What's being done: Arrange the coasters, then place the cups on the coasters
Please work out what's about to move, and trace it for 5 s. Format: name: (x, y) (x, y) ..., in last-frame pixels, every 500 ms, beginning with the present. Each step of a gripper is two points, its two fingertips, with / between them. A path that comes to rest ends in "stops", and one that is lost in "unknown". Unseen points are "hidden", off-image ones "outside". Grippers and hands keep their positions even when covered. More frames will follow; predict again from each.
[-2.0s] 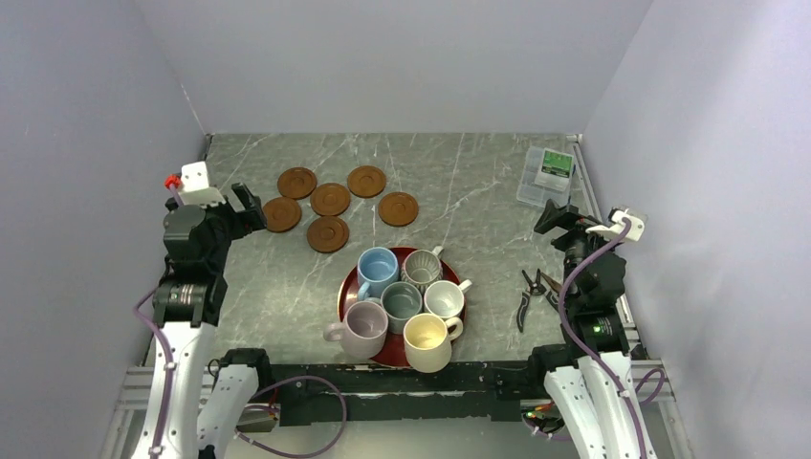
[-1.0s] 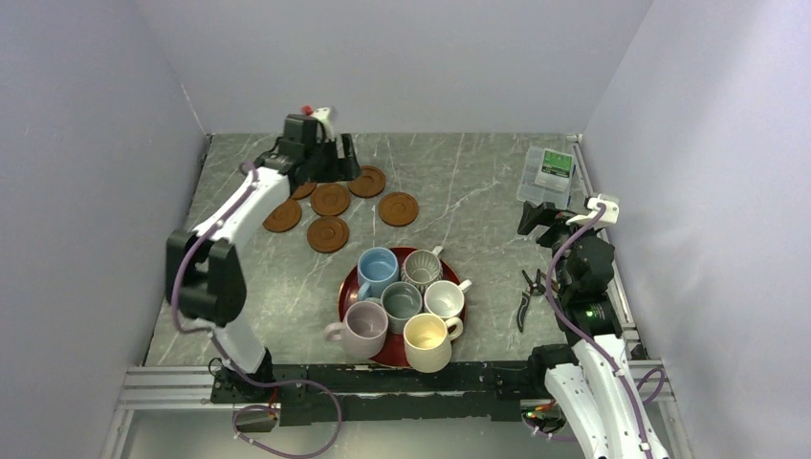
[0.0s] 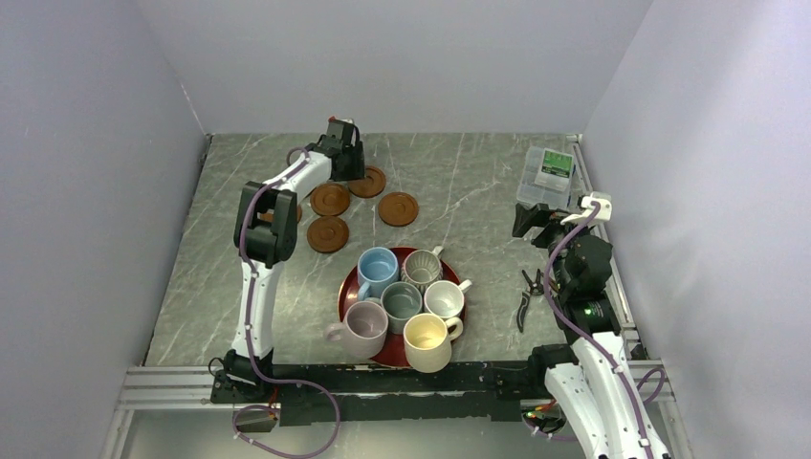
brown wooden coaster: (366, 181) (371, 181) (389, 181) (416, 180) (433, 179) stops
brown wooden coaster: (398, 209) (398, 209) (398, 209) (399, 210) (399, 210) (399, 210) (399, 210) (410, 209) (440, 210) stops
robot's left gripper: (343, 179)/(362, 177) (348, 180)/(362, 179) (381, 178)/(395, 177) (412, 180)/(426, 180) (389, 174)/(416, 174) (378, 201)/(401, 201) (378, 210)/(400, 209) (389, 212)/(407, 210) (420, 211)/(438, 210) (403, 200)/(429, 200) (325, 182)/(353, 178)
robot's right gripper: (519, 203)/(557, 209) (517, 204)/(555, 208) (516, 204)/(554, 208) (514, 204)/(552, 208) (506, 203)/(542, 206) (483, 217)/(513, 226) (446, 213)/(474, 222) (440, 210)/(470, 214) (454, 219)/(486, 219) (465, 218)/(498, 218) (463, 220)/(496, 220)

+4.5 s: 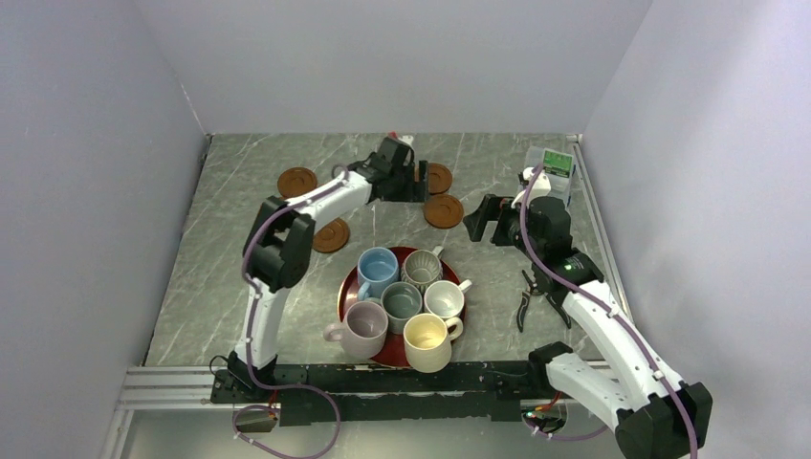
brown wooden coaster: (331, 199) (331, 199) (331, 199) (331, 199) (359, 198) (383, 200) (402, 200) stops
robot's left gripper: (402, 197)/(427, 198) (322, 184)/(351, 180) (330, 200)/(356, 197) (337, 197)/(362, 195) (366, 198)/(389, 196) (395, 201)/(418, 198) (409, 199)/(431, 195) (412, 198)/(434, 194) (412, 191)/(436, 189) (349, 190)/(377, 186) (330, 234)/(358, 227)
robot's right gripper: (465, 218)/(499, 218) (463, 220)/(496, 220) (457, 228)/(490, 227) (458, 230)/(490, 230) (457, 237)/(488, 237) (459, 234)/(490, 234) (459, 234)/(492, 233) (459, 235)/(492, 235) (462, 235)/(495, 234) (459, 234)/(491, 231) (456, 232)/(487, 230)

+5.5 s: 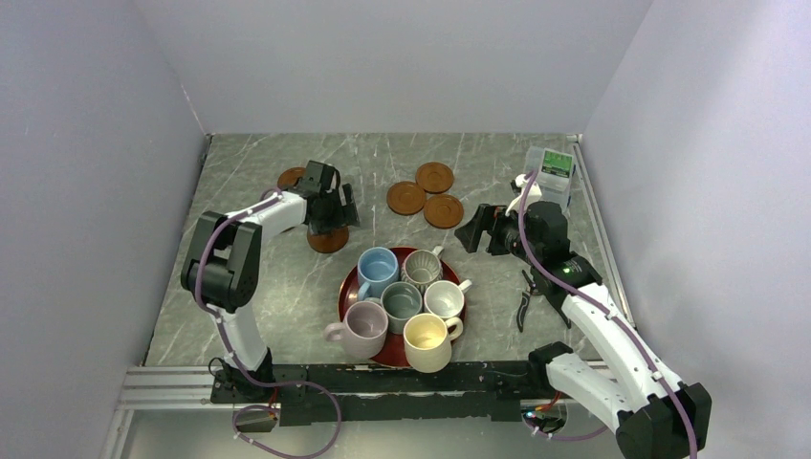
brown wooden coaster: (328, 235) (329, 232) (342, 221) (356, 210) (365, 203) stops
brown wooden coaster: hidden hidden hidden hidden (281, 214) (281, 214) (281, 214) (281, 214) (281, 214) (296, 217) (316, 221)
robot's left gripper: (331, 231)/(358, 224) (335, 227)/(361, 219) (347, 212)/(371, 203) (363, 201)/(386, 192) (373, 200)/(396, 192) (372, 198)/(397, 191) (334, 175)/(361, 168) (277, 215)/(305, 205) (283, 215)/(309, 205) (297, 212)/(322, 205) (327, 218)/(353, 214)

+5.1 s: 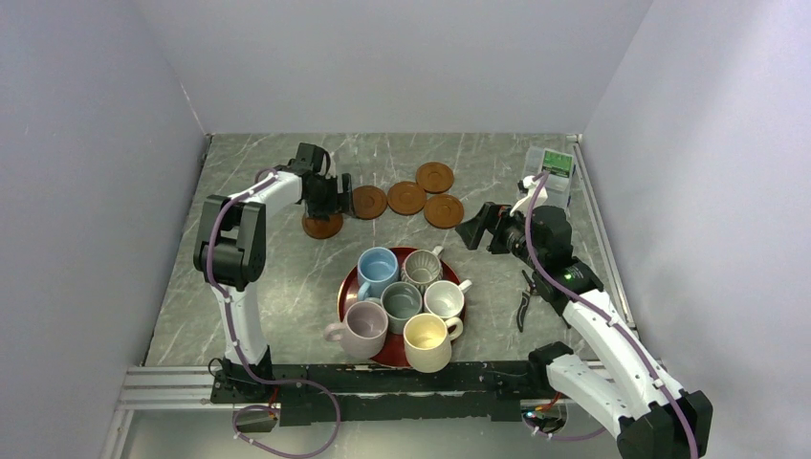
brown wooden coaster: (297, 183) (297, 183) (297, 183) (297, 183) (297, 183) (297, 183) (297, 183) (299, 183) (312, 188) (328, 194) (329, 194)
robot's left gripper: (330, 220)/(356, 216) (338, 225)/(364, 221) (339, 224)/(365, 221) (343, 225)/(368, 221) (334, 201)/(362, 198) (302, 184)/(329, 177) (301, 180)/(327, 173) (304, 182)/(329, 176) (323, 188)/(347, 183) (334, 196)/(358, 191) (336, 196)/(360, 192)

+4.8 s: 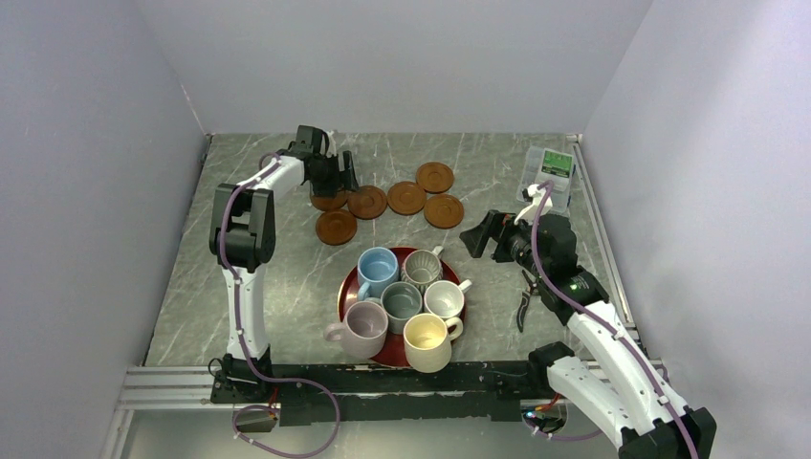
gray ribbed cup: (422, 269) (422, 269) (422, 269) (422, 269) (422, 269) (422, 269) (422, 269) (422, 265) (419, 243) (413, 197) (424, 188)
robot's left gripper: (336, 196)/(360, 192) (336, 196)/(360, 191) (336, 169)/(362, 165) (313, 197)/(342, 194) (312, 202)/(341, 199) (312, 201)/(342, 198) (313, 201)/(342, 198) (314, 202)/(343, 198) (312, 199)/(342, 196) (301, 188)/(332, 185) (299, 188)/(330, 185)
robot's right gripper: (462, 234)/(493, 234) (462, 234)/(493, 234) (462, 237)/(494, 237) (449, 242)/(478, 241) (427, 252)/(455, 253) (425, 255)/(443, 252) (432, 263)/(442, 261) (442, 260)/(443, 260) (442, 240)/(444, 240) (434, 195)/(436, 195) (439, 190)/(440, 190)

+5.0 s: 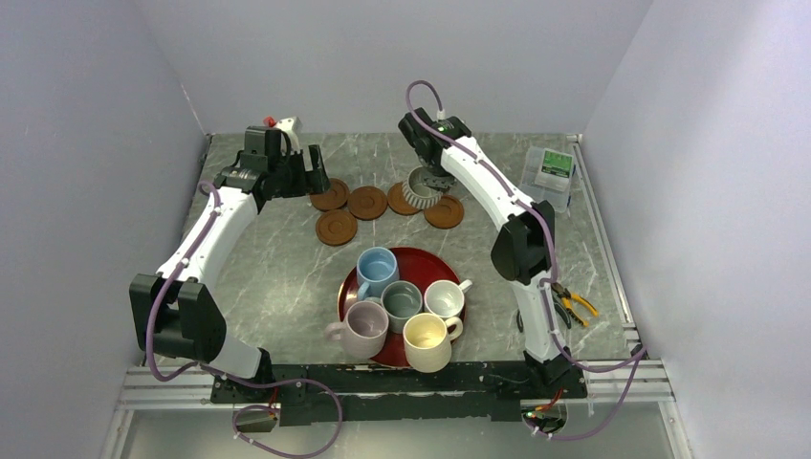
gray ribbed cup: (424, 188) (414, 189) stops
robot's right gripper: (442, 191)/(443, 191) (427, 194)/(428, 194) (426, 193)/(427, 193) (427, 193)/(428, 193) (428, 194)/(429, 194) (416, 187)/(430, 191) (409, 181)/(426, 185) (413, 150)/(440, 156) (456, 244)/(484, 251) (454, 291)/(477, 300) (453, 296)/(469, 302)

